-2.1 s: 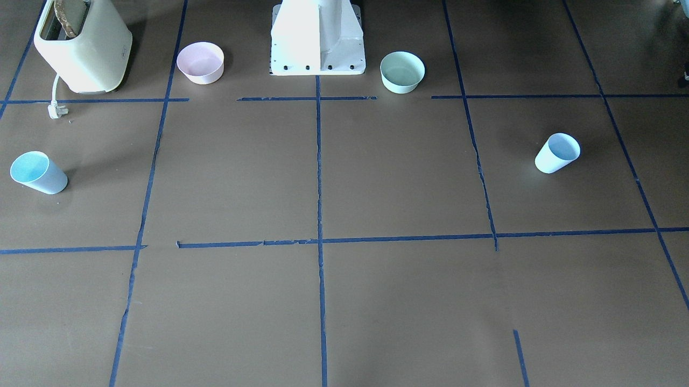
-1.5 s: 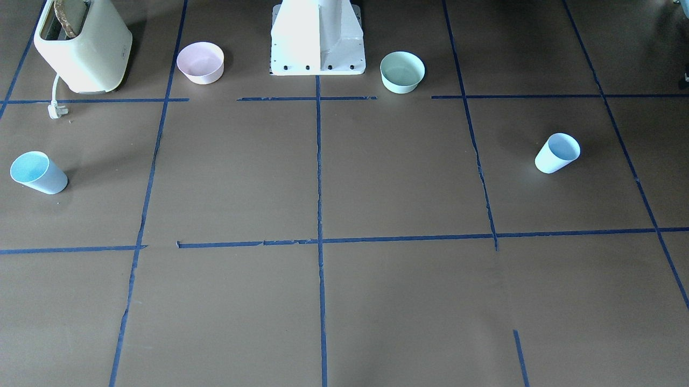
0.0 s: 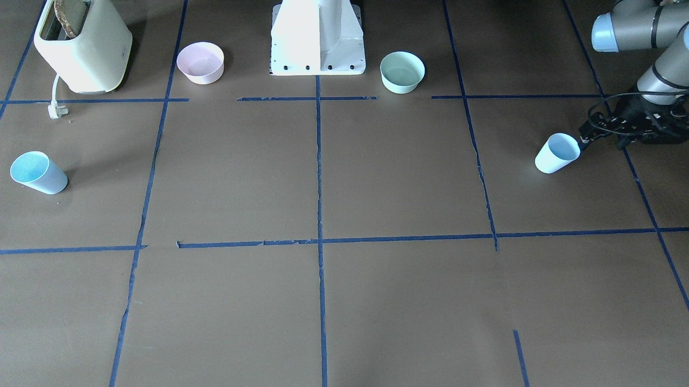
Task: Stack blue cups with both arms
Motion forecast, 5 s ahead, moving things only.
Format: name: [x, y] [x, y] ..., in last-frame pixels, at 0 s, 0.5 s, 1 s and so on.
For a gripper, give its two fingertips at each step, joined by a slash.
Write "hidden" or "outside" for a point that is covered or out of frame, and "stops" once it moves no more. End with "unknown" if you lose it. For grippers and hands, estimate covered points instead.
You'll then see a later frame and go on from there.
pale blue cup: [557, 153] [550, 151] [544, 148] [516, 152] [463, 162] [370, 166] [334, 167] [331, 168] stops
robot's left gripper: [611, 150]/[577, 149] [580, 153]/[554, 152] [560, 153]/[558, 153] [528, 157]/[527, 157] [451, 160]/[450, 160] [355, 156]/[353, 157] [337, 158]/[328, 159] [369, 149]/[331, 151] [497, 152]/[455, 148] [654, 142]/[611, 132] outside

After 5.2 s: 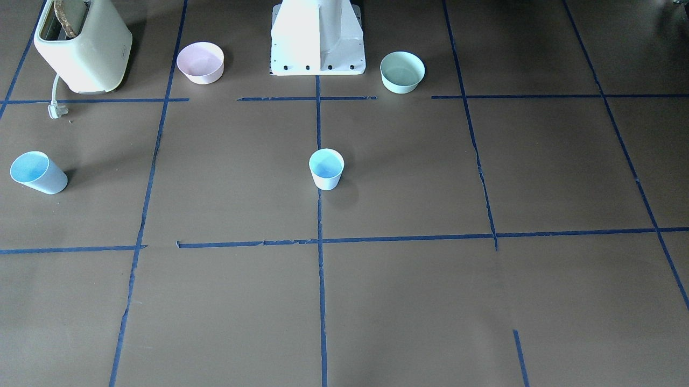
blue cup: [39, 173] [39, 173] [39, 173] [39, 173] [43, 171] [76, 166] [174, 157] [228, 153] [283, 149] [322, 149] [324, 157]
robot's right gripper: outside [11, 137]/outside [11, 144]/outside [23, 156]/outside [16, 159]/[2, 160] [40, 153]/[39, 153] [153, 144]/[152, 143] [253, 131]/[252, 131] [297, 134]/[296, 134] [306, 138]/[305, 138] [315, 139]/[297, 135]

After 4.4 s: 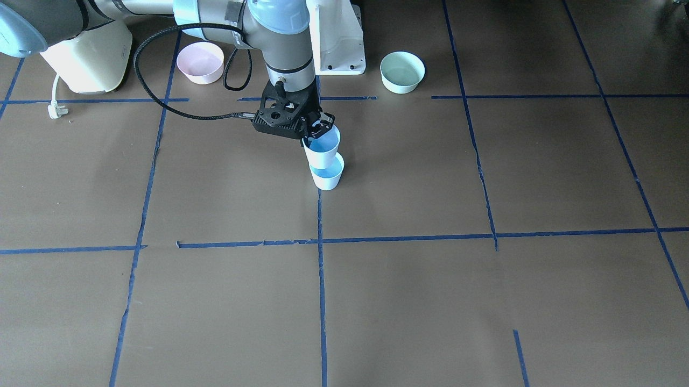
blue cup: [321, 146] [323, 155] [326, 163] stops
robot's right gripper: [305, 136]/[304, 136] [310, 139]/[302, 138] [314, 143]/[276, 137] [192, 178]/[144, 180] outside outside outside stops

